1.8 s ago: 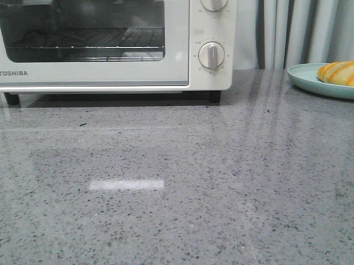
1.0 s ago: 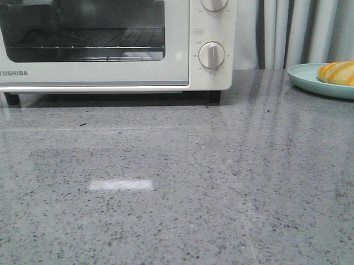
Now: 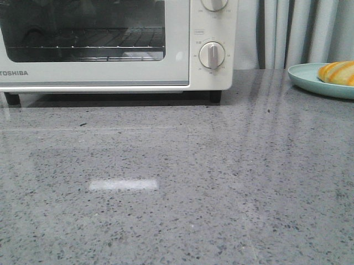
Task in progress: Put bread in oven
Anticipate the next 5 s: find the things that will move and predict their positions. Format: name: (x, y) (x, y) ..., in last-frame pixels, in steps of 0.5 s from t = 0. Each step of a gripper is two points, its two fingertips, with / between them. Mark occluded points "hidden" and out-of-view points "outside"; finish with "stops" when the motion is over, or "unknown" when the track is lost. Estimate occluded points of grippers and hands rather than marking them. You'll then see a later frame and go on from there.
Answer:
toaster oven door with glass window: (94, 42) (94, 42) (94, 42) (94, 42) (94, 42) (95, 48) (94, 72) (94, 96) (94, 110) stops
golden croissant: (339, 73) (339, 73) (339, 73) (339, 73) (339, 73) (339, 73) (339, 73) (339, 73) (339, 73) (340, 70) (339, 62)

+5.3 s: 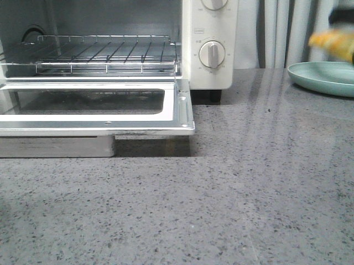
golden croissant: (336, 44) hidden (73, 4) (81, 18) (77, 29) (76, 40) stops
right gripper: (353, 63)/(340, 40) outside outside (103, 44)/(119, 39) (89, 48)/(123, 46) (78, 40)/(132, 41) outside outside outside outside outside

